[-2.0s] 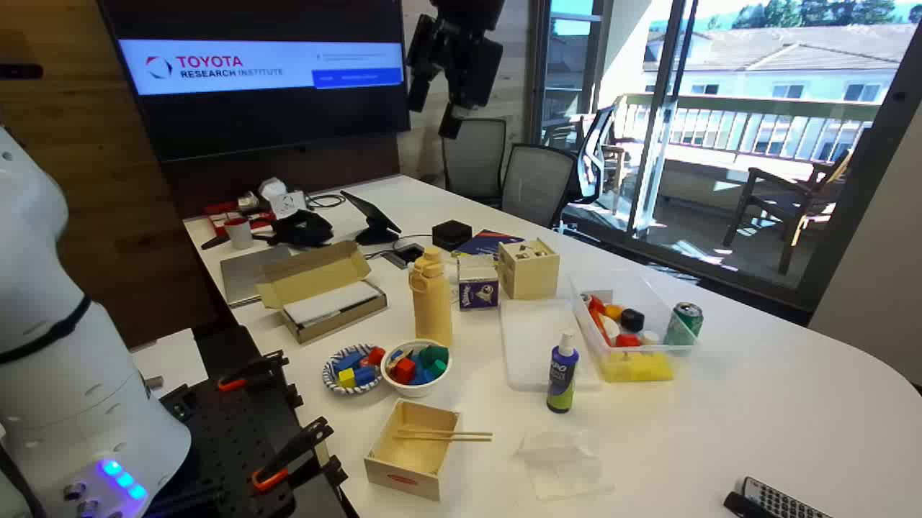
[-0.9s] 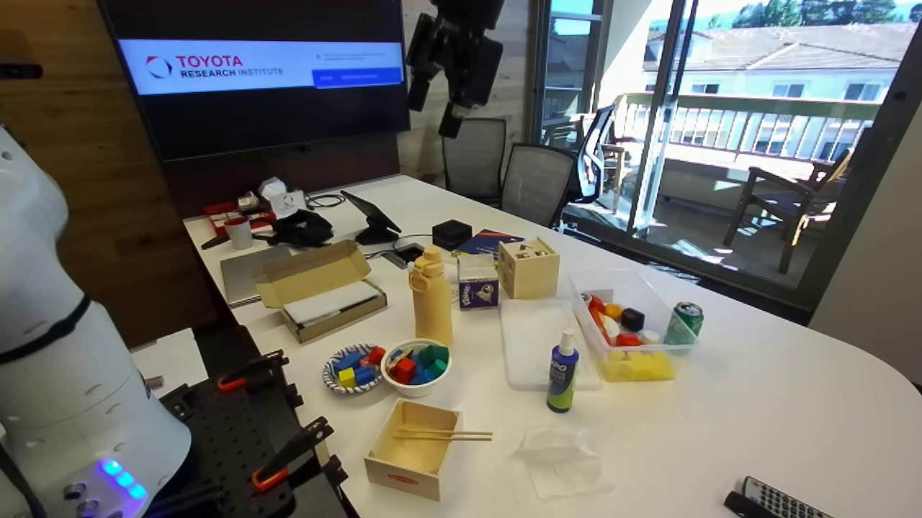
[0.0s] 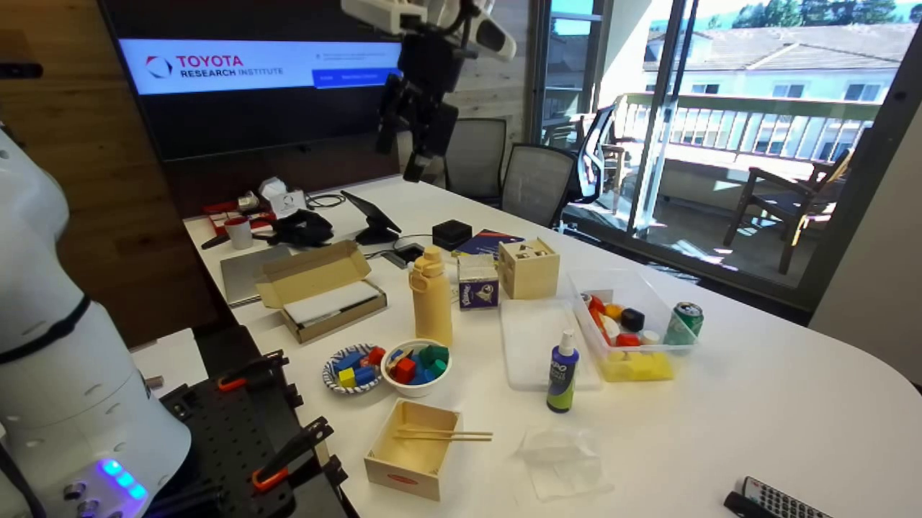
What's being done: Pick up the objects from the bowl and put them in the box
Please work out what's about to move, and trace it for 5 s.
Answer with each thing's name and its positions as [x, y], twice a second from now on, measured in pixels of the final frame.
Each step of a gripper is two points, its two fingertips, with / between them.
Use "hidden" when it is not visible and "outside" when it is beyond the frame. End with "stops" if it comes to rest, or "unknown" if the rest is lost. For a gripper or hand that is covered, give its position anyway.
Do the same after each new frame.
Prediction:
brown toy bread slice: [399, 360] [399, 360] [399, 360] [399, 360] [399, 360] [399, 360] [399, 360] [402, 359] [405, 358] [409, 343] [406, 332]
gripper: [414, 179]/[385, 154] [381, 258]/[363, 229] [355, 312]/[343, 282] [361, 344]/[348, 316] [384, 361]/[369, 334] [402, 368]/[385, 342] [403, 370]/[389, 348] [398, 367]/[393, 359] [396, 367]/[394, 363] [398, 345]/[396, 341] [389, 334]/[387, 330]

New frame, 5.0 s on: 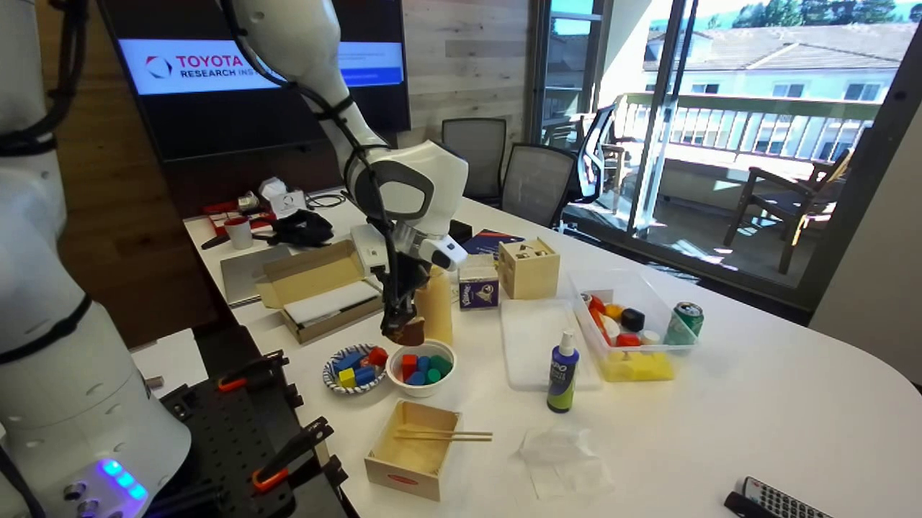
brown toy bread slice: [406, 332] [401, 373] [396, 414] [414, 413] [406, 435] stops
wooden chopsticks: [442, 435] [442, 435] [442, 435] [442, 436] [435, 455] [430, 460] stops
gripper: [389, 334]/[387, 330] [372, 381]/[372, 376] [376, 409]/[377, 403] [396, 405]/[396, 400] [400, 414]/[402, 399] [411, 370]/[409, 342] [406, 362]/[401, 335] [412, 373]/[406, 347] [414, 378]/[409, 353] [417, 364]/[414, 352] [416, 363]/[414, 352]

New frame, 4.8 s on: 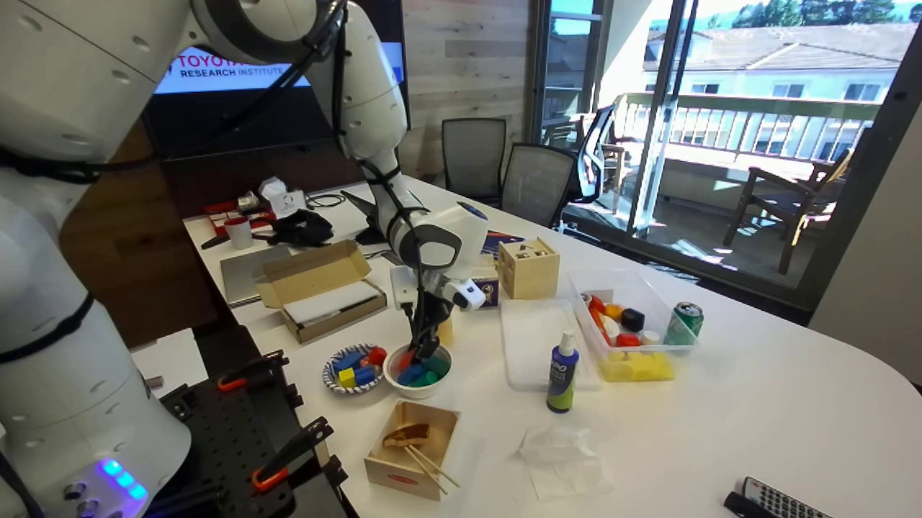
red block: [406, 361] [406, 361] [407, 362] [409, 364] [408, 365] [406, 366] [405, 368] [407, 368] [412, 357] [397, 333] [367, 318]
gripper: [416, 363]/[414, 352] [416, 362]/[414, 352] [416, 347]/[414, 337] [405, 349]/[402, 329] [396, 368]/[392, 340] [405, 374]/[401, 346] [407, 385]/[404, 359] [404, 386]/[402, 367] [410, 377]/[407, 358] [409, 346]/[406, 328] [360, 333]/[358, 313]

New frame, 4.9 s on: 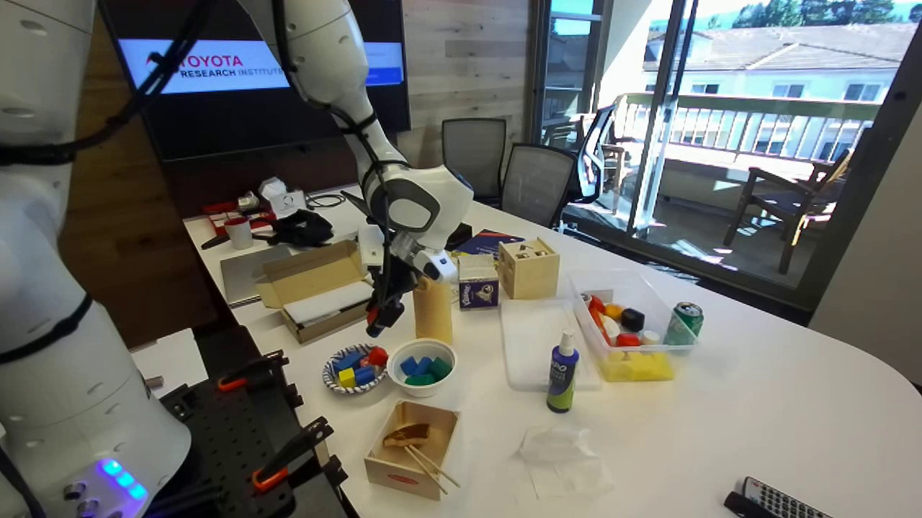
red block: [375, 314] [348, 329] [333, 342] [347, 351] [352, 356] [354, 357] [354, 357] [353, 358] [351, 360] stops
gripper: [375, 332]/[372, 313] [331, 346]/[330, 324] [326, 363]/[326, 341] [343, 374]/[342, 352] [351, 377]/[350, 346] [358, 381]/[358, 349] [357, 388]/[355, 353] [352, 389]/[349, 353] [347, 396]/[345, 360] [349, 396]/[347, 363] [346, 391]/[346, 377]

